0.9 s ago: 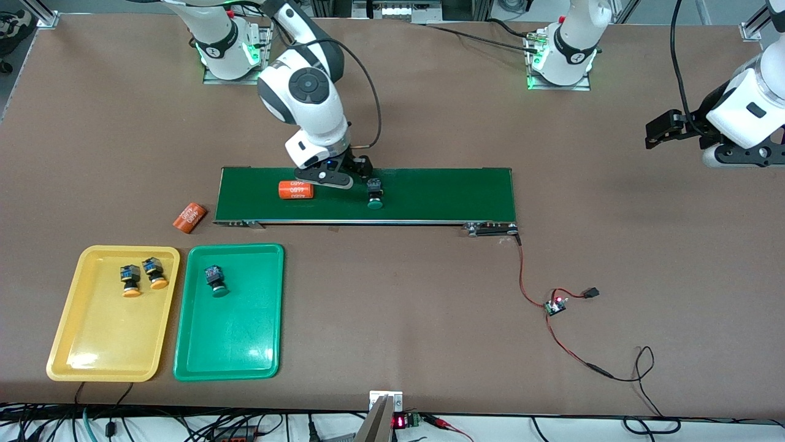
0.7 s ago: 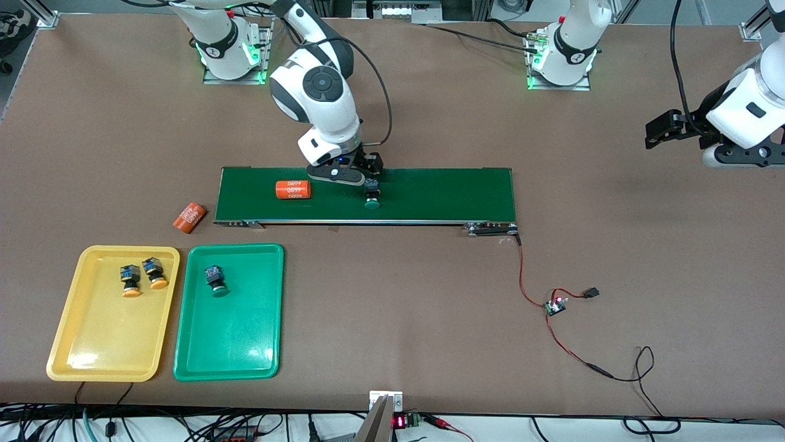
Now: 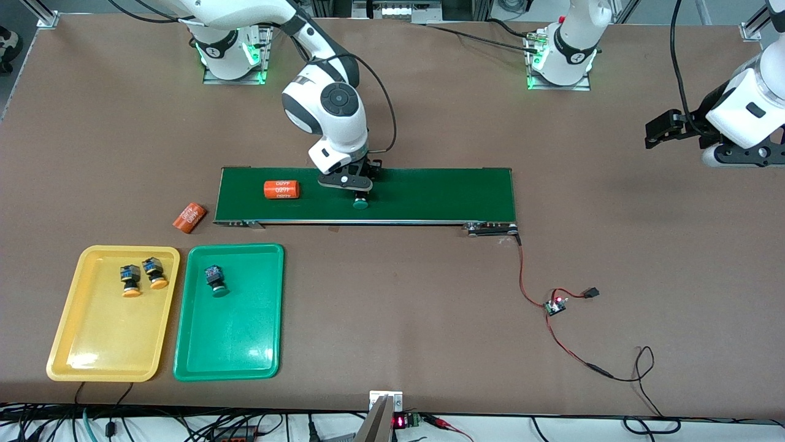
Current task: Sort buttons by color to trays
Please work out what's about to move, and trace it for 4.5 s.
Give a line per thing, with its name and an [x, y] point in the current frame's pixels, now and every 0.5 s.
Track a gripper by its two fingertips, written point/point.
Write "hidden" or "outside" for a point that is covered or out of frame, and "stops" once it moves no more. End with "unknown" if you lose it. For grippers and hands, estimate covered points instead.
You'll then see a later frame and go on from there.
green push button: [361, 193] [338, 213] [277, 258] [263, 271] [249, 284] [244, 289] stops
orange cylinder: [281, 189] [274, 189] [266, 189] [258, 189] [251, 189] [243, 189] [234, 189] [221, 190] [207, 190] [192, 191]
robot's right gripper: [343, 178]/[368, 181] [331, 199]/[344, 202] [268, 242]/[282, 243] [249, 259]/[262, 260] [234, 271]/[248, 272] [217, 276]/[251, 277] [163, 239]/[204, 238] [109, 158]/[157, 158] [89, 157]/[136, 154] [78, 158]/[126, 156]

